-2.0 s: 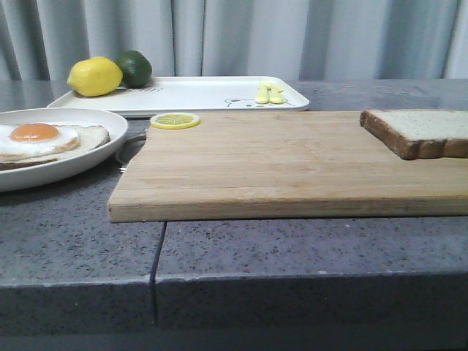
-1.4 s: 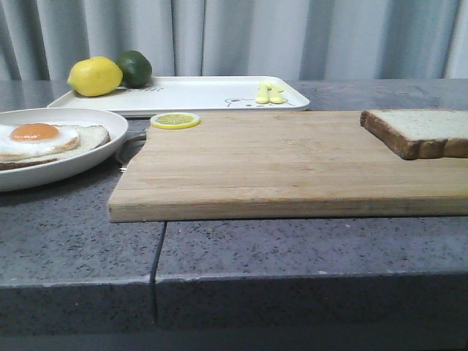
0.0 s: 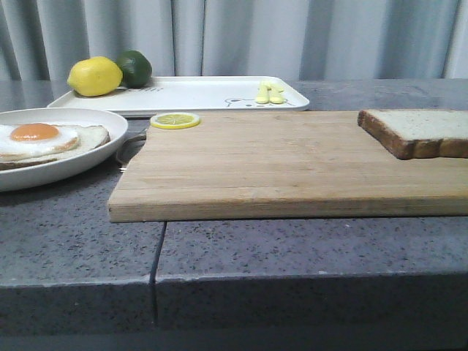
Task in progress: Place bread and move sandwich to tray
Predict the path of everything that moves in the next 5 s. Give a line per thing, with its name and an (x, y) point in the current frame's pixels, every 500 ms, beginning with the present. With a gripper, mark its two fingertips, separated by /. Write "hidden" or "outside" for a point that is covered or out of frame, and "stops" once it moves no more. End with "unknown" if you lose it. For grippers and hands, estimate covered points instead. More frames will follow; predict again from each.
white bread slice: (420, 133) (417, 132) (415, 66) (358, 6) hidden (58, 55) (37, 101) (40, 110) (41, 115) (42, 121) (42, 121)
robot's right gripper: outside outside outside outside outside (117, 15)/(127, 27) (81, 78)/(91, 87) (76, 83)/(104, 109) (73, 77)/(114, 114) outside outside

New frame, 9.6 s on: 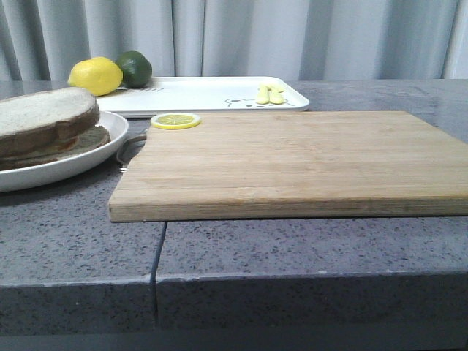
white bread slice: (42, 121) (44, 120) (49, 128) (45, 129) (53, 118) (60, 96) (64, 27) (99, 16) (150, 20) (166, 51) (178, 65)
round white plate: (48, 149) (48, 149) (48, 149) (45, 151) (53, 144) (60, 123) (64, 46) (95, 36) (148, 39) (164, 69) (175, 81)
wooden cutting board: (294, 165) (294, 165) (294, 165) (294, 165) (300, 165) (305, 165) stops
robot's left gripper: outside outside outside outside outside outside outside (48, 19)/(49, 18) (109, 23)/(109, 22) (134, 46)/(135, 45) (147, 60)/(148, 59)

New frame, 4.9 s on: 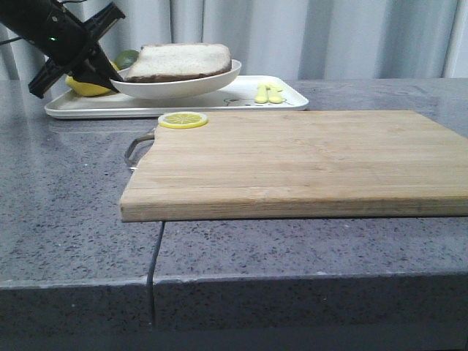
white bread slice: (179, 63) (175, 71) (178, 73) (180, 76) stops
round white plate: (176, 80) (172, 88) (173, 89) (175, 91) stops
robot's left gripper: (147, 60)/(147, 59) (144, 66)/(145, 66) (146, 73)/(146, 72) (146, 73)/(150, 68) (137, 74)/(151, 57) (126, 26)/(142, 9) outside outside outside outside outside

